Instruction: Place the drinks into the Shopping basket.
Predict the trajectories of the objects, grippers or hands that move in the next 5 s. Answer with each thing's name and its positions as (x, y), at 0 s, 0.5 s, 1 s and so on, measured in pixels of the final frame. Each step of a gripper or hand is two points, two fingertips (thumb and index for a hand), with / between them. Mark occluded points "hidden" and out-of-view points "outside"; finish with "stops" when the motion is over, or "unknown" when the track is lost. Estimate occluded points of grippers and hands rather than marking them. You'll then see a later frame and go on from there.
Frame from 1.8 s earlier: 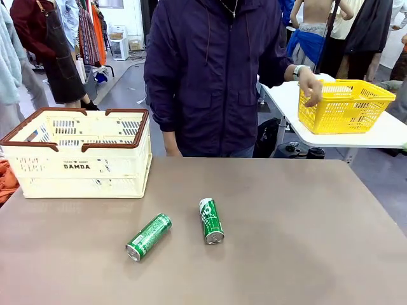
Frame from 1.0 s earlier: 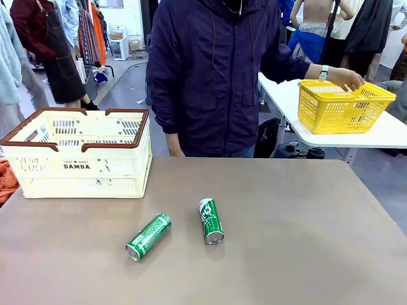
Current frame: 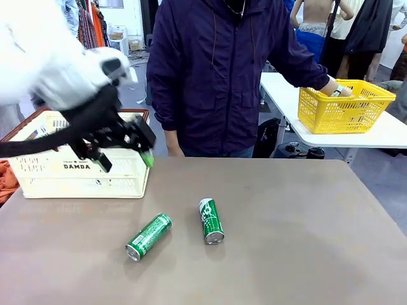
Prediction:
blue drink can: hidden hidden (353, 51) (282, 64) (237, 60) (225, 57) stops
hand on the right: (343, 105)/(354, 107) (351, 74)/(362, 78) (358, 43)/(369, 50) (274, 58)/(278, 63) (242, 49)/(228, 56) (235, 46)/(215, 52) stops
robot's left gripper: (151, 165)/(112, 168) (174, 198)/(134, 196) (173, 201)/(132, 205) (207, 206)/(169, 220) (185, 177)/(148, 191) (143, 187)/(102, 204) (195, 210)/(158, 218) (219, 223)/(186, 226) (226, 223)/(194, 223) (226, 216)/(195, 217) (227, 219)/(197, 221)

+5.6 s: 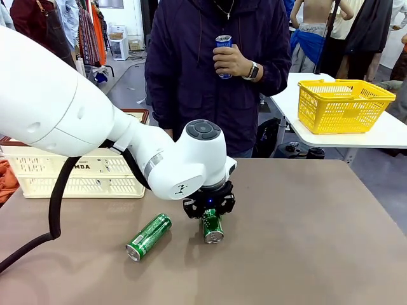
green soda can: (211, 220) (195, 198) (123, 171) (54, 172) (54, 155) (41, 101) (56, 89) (68, 94) (71, 111) (71, 130) (73, 148)
blue drink can: (224, 57) (225, 57) (225, 57) (226, 57) (226, 57) (226, 57) (227, 57) (227, 57) (248, 97) (275, 146) (298, 191)
hand on the right: (234, 45)/(213, 51) (235, 45)/(214, 51) (235, 45)/(214, 51) (236, 44)/(214, 51) (237, 44)/(215, 51) (237, 44)/(216, 51) (237, 45)/(216, 51) (237, 45)/(216, 51) (252, 86)/(241, 94) (270, 137)/(271, 147) (287, 184)/(298, 195)
robot's left gripper: (220, 218)/(202, 220) (215, 195)/(197, 199) (137, 163)/(111, 167) (81, 167)/(52, 171) (70, 151)/(42, 156) (55, 88)/(30, 90) (65, 96)/(44, 96) (79, 97)/(60, 95) (81, 111)/(65, 108) (78, 140)/(62, 139) (82, 149)/(67, 148)

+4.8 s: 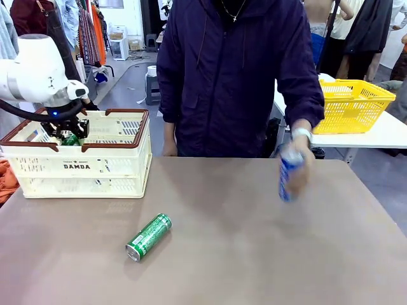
green soda can: (72, 142) (76, 157) (79, 172) (80, 175) stops
blue drink can: (291, 176) (308, 214) (326, 252) (329, 259) stops
hand on the left: (176, 155)/(172, 160) (176, 155)/(172, 158) (177, 155)/(172, 157) (172, 154)/(167, 156) (167, 156)/(161, 161) (161, 156)/(156, 161) (156, 155)/(152, 160) outside outside (193, 158)/(188, 163) (186, 158)/(180, 163)
hand on the right: (280, 167)/(289, 179) (296, 209)/(312, 219) (312, 250)/(334, 259) (309, 237)/(345, 250) (255, 159)/(260, 162) (235, 152)/(236, 156) (231, 163)/(236, 169) (240, 166)/(245, 172) (253, 167)/(257, 174) (265, 169)/(269, 175) (262, 168)/(266, 175)
robot's left gripper: (81, 145)/(65, 144) (83, 152)/(67, 152) (86, 148)/(62, 147) (86, 144)/(60, 143) (60, 122)/(33, 126) outside outside outside outside outside outside

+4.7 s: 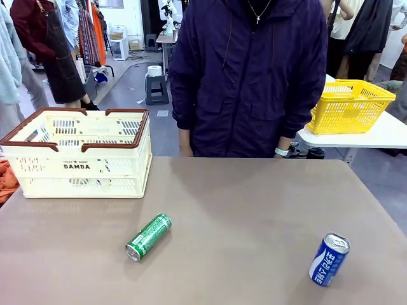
green soda can: (148, 237) (148, 237) (148, 237) (148, 237) (148, 237) (148, 237) (148, 237) (148, 237) (148, 237) (148, 237) (144, 230)
hand on the left: (193, 158)/(188, 163) (181, 158)/(175, 163) (168, 158)/(162, 164) (166, 159)/(161, 165) (172, 159)/(167, 166) (178, 159)/(172, 166) (182, 159)/(176, 165) stops
hand on the right: (270, 169)/(274, 176) (257, 168)/(260, 175) (250, 162)/(254, 167) (254, 132)/(257, 136) (259, 107)/(260, 111) outside outside (265, 161)/(268, 167) (263, 161)/(268, 167) stops
robot's left gripper: outside (43, 190)/(34, 193) (83, 198)/(69, 194) (101, 202)/(83, 197) (145, 216)/(117, 210) (154, 227)/(123, 221) (160, 226)/(130, 221) (162, 234)/(138, 221) (162, 236)/(141, 220) (162, 244)/(141, 228) (158, 243)/(146, 233)

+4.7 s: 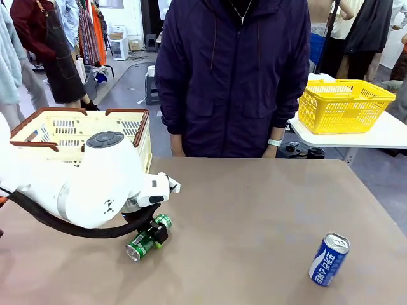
green soda can: (148, 237) (141, 225) (131, 209) (105, 183) (79, 157) (96, 112) (110, 122) (115, 134) (117, 137) (118, 140) (119, 142)
robot's left gripper: (160, 244)/(143, 231) (158, 242)/(145, 233) (137, 200)/(122, 194) (94, 156)/(75, 155) (96, 158)/(77, 157) (112, 111)/(93, 115) (120, 126)/(103, 129) (126, 141)/(110, 142) (126, 144)/(110, 142) (126, 145)/(111, 144) (129, 146)/(114, 144)

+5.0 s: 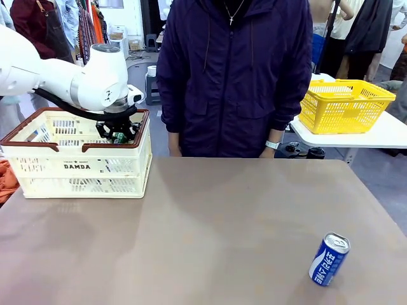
green soda can: (119, 142) (119, 152) (119, 161) (121, 168) stops
robot's left gripper: (129, 146)/(114, 144) (127, 151)/(113, 150) (127, 153)/(113, 151) (130, 147)/(107, 144) (123, 127)/(99, 126) (94, 104)/(70, 110) (24, 128)/(20, 146) (7, 150)/(15, 170) (4, 147)/(12, 167) stops

